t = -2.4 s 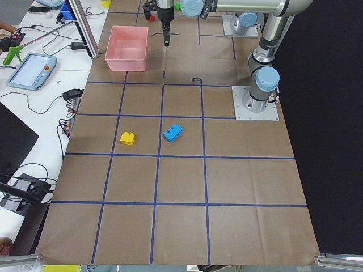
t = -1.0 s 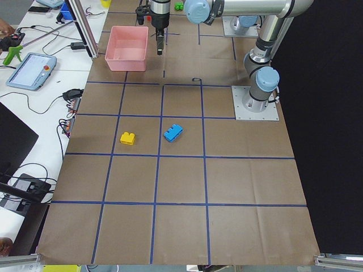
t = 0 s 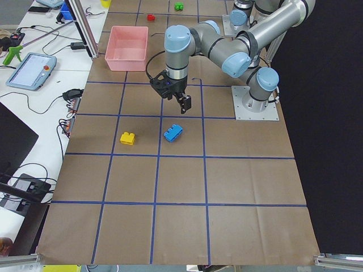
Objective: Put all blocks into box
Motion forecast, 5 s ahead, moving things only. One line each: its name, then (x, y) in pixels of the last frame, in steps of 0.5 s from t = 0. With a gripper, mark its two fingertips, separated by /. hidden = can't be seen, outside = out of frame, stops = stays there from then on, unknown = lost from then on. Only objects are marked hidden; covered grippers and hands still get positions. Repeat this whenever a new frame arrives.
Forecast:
robot's left gripper: (182, 112)/(170, 100) (196, 116)/(180, 108) (196, 122)/(181, 115) (187, 134)/(172, 127) (179, 134)/(164, 127) (172, 135)/(158, 128) (174, 136)/(160, 129) (177, 135)/(164, 128) (180, 136)/(166, 129) stops
robot's right gripper: outside outside (175, 0)/outside (179, 5)/outside (180, 6)/(177, 1) (180, 7)/(177, 2) (180, 8)/(177, 3) (179, 9)/(177, 5) (178, 6)/(177, 5) (177, 2)/(176, 1) outside

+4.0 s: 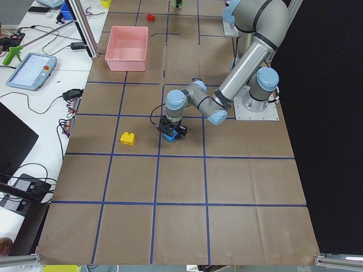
blue block: (173, 133) (173, 133) (173, 133) (173, 133) (173, 133) (169, 132) (164, 129) (154, 106) (145, 83) (135, 62) (131, 55)
green block: (179, 2) hidden hidden hidden hidden hidden (126, 51) stops
robot's left gripper: (180, 136)/(166, 129) (181, 138)/(167, 131) (181, 138)/(167, 131) (179, 139)/(166, 132) (174, 135)/(167, 131) (168, 134)/(166, 132) (165, 129)/(164, 128) (161, 125)/(160, 125) (146, 95)/(145, 95) (135, 59)/(134, 58) (131, 44)/(131, 44)
robot's right gripper: (178, 7)/(177, 5) (177, 2)/(176, 1) outside outside outside (119, 15)/(119, 14) (119, 22)/(118, 19) (125, 17)/(123, 12) outside outside (154, 6)/outside

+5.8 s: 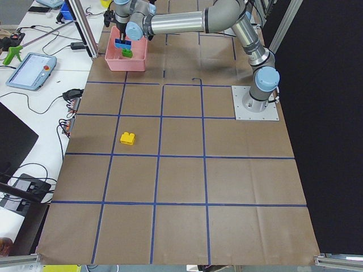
yellow block: (128, 138) (128, 138) (128, 138) (128, 138) (128, 138) (128, 138) (128, 138) (128, 138) (128, 137) (128, 137) (125, 129)
red block: hidden hidden hidden hidden hidden hidden (130, 25) (135, 40) (141, 59) stops
robot's left gripper: (124, 42)/(124, 41) (115, 44)/(116, 36) (112, 53)/(114, 41) (114, 79)/(113, 65) (118, 105)/(117, 91) (121, 135)/(124, 120) (124, 142)/(128, 128) (126, 141)/(130, 127) (127, 142)/(131, 128) (130, 141)/(133, 131) (127, 142)/(130, 132)
robot's right gripper: (152, 17)/(153, 10) (152, 19)/(153, 13) (151, 21)/(152, 16) (150, 18)/(151, 16) (149, 10)/(149, 8) (138, 12)/(137, 10) (131, 27)/(130, 26) (133, 29)/(131, 26) (138, 19)/(136, 16) (154, 0)/outside outside

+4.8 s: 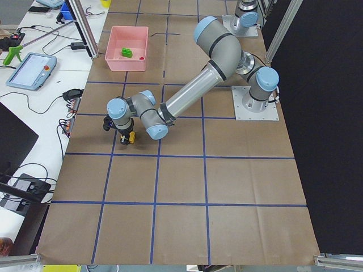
yellow block: (128, 137) (121, 116) (113, 96) (110, 75) (118, 57) (125, 43) (129, 52) (132, 59) stops
robot's left gripper: (129, 142)/(132, 132) (123, 138)/(126, 128) (109, 115)/(113, 106) (113, 73)/(113, 65) (126, 46)/(124, 38) (126, 47)/(124, 39) (127, 46)/(126, 34) (143, 47)/(144, 37) (165, 50)/(166, 40) (173, 48)/(174, 37) (173, 46)/(174, 34)

